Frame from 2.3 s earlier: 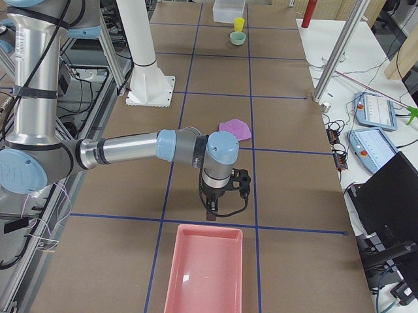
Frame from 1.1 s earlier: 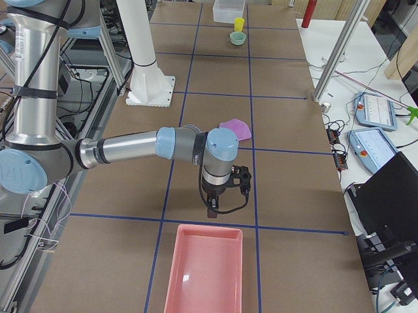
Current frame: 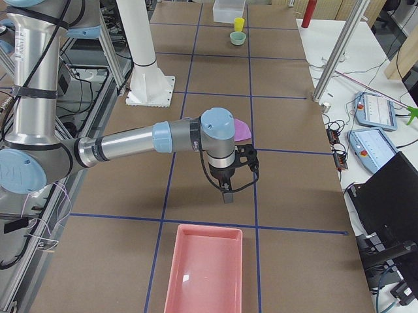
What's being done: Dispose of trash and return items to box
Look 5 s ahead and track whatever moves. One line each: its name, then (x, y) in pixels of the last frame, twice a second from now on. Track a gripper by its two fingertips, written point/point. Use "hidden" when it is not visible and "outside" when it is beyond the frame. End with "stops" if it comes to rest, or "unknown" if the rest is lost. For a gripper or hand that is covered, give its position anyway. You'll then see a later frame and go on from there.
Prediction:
yellow cup: (239, 24) (239, 24) (239, 24) (239, 24) (239, 24) (239, 24) (238, 25) (237, 19) (234, 5) hidden hidden
left gripper: (229, 203)/(228, 200) (233, 164)/(232, 162) (231, 151)/(231, 149) stops

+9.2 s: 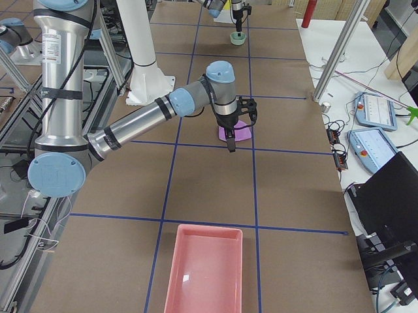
pale green bowl: (238, 38) (238, 32) (239, 26) (238, 10) (235, 3) (231, 3) (230, 5) (230, 6) (230, 8) stops
left gripper: (232, 152)/(232, 150) (232, 152)/(232, 150) (232, 151)/(232, 149) (233, 151)/(233, 149) (233, 151)/(233, 149) (233, 151)/(233, 149) (233, 151)/(233, 149) (233, 151)/(233, 149) (233, 151)/(233, 149) (233, 151)/(233, 149) (234, 142)/(234, 140)
right gripper: (239, 36)/(239, 33) (240, 30)/(240, 27) (240, 23)/(240, 21) outside outside (233, 1)/(233, 0) (234, 2)/(234, 1) (234, 4)/(235, 3) (235, 5)/(236, 4) outside outside

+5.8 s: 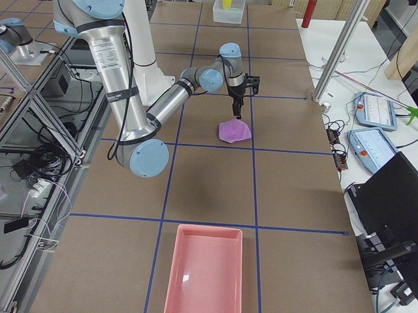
purple cloth: (234, 130) (234, 130) (234, 128) (233, 124) (233, 121) (236, 126) (232, 170) (226, 219) (217, 250) (205, 269) (197, 282)
left gripper: (238, 119)/(236, 115) (237, 123)/(235, 120) (237, 122)/(234, 119) (236, 117)/(234, 115) (235, 112)/(234, 111) (240, 117)/(239, 116) (242, 164)/(241, 162) (244, 216)/(242, 213) (233, 249)/(232, 246) (216, 270)/(215, 267) (207, 273)/(207, 269)

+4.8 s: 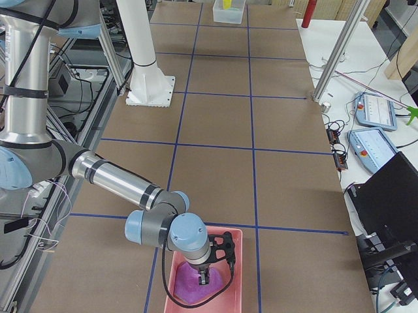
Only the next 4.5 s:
left gripper: (204, 284)/(204, 280) (214, 251)/(214, 248) (224, 218)/(224, 215) (219, 210)/(219, 206) (218, 209)/(218, 206) (221, 207)/(221, 204) (224, 203)/(224, 200) (226, 200)/(226, 197) (225, 197)/(225, 195) (225, 195)/(225, 193)

